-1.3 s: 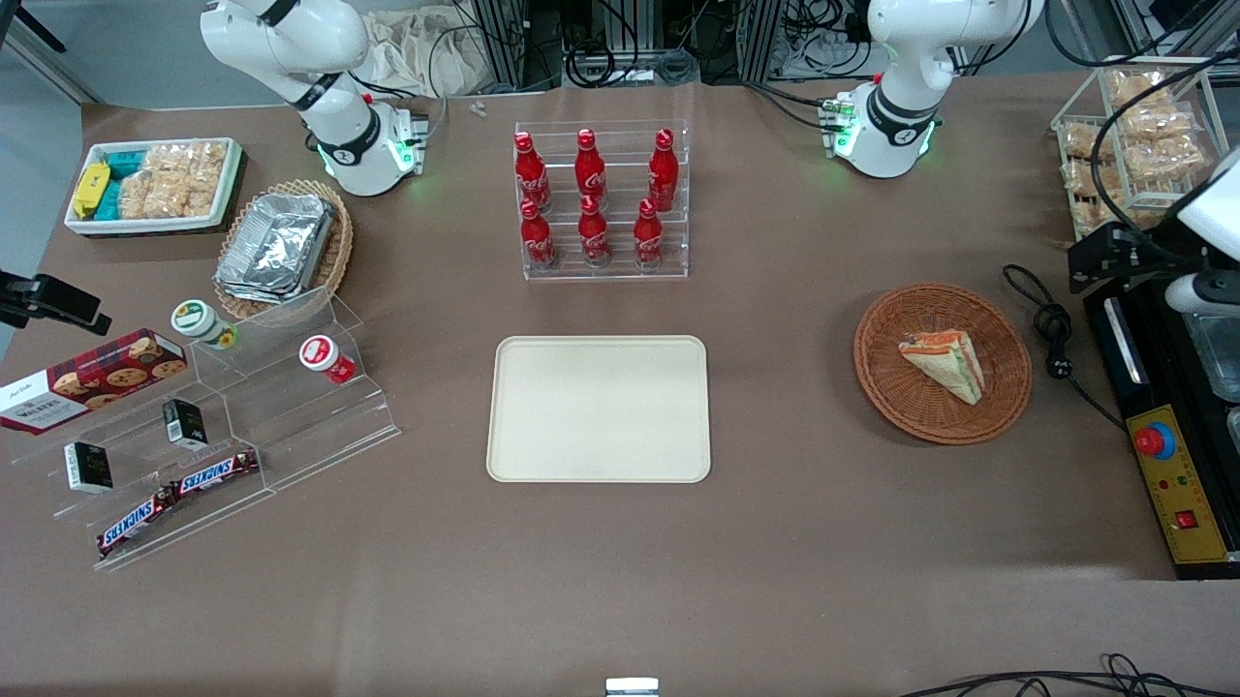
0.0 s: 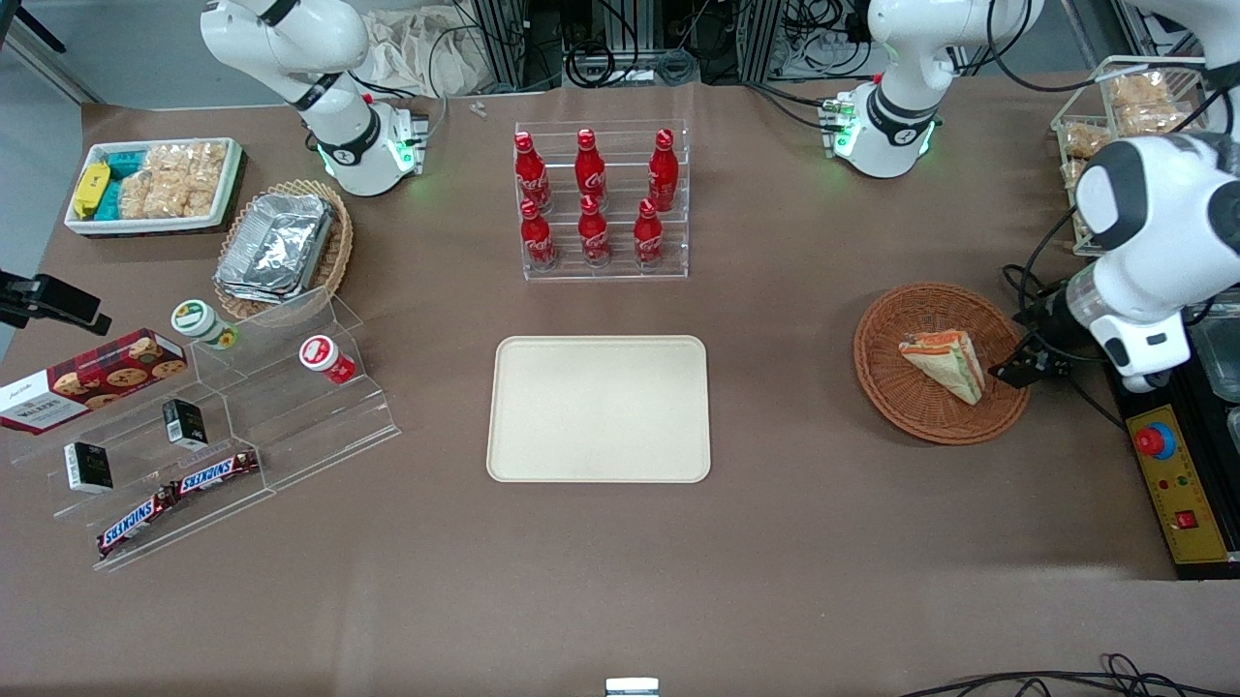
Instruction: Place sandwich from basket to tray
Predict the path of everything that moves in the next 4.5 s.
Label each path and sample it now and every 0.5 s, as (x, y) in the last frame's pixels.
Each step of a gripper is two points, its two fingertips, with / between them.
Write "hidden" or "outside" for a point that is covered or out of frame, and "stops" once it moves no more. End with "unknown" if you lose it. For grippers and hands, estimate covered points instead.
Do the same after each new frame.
triangular sandwich: (945, 362) (944, 360) (942, 358) (942, 358) (942, 362) (942, 360) (951, 362) (826, 402) (714, 437) (659, 449)
gripper: (1006, 381)/(1026, 331) (973, 397)/(986, 348) (946, 388)/(960, 343) (955, 376)/(970, 329) (957, 366)/(972, 319) (943, 383)/(955, 342) (958, 371)/(964, 353) (900, 351)/(910, 341) (677, 410)/(689, 407) (642, 418)/(661, 416)

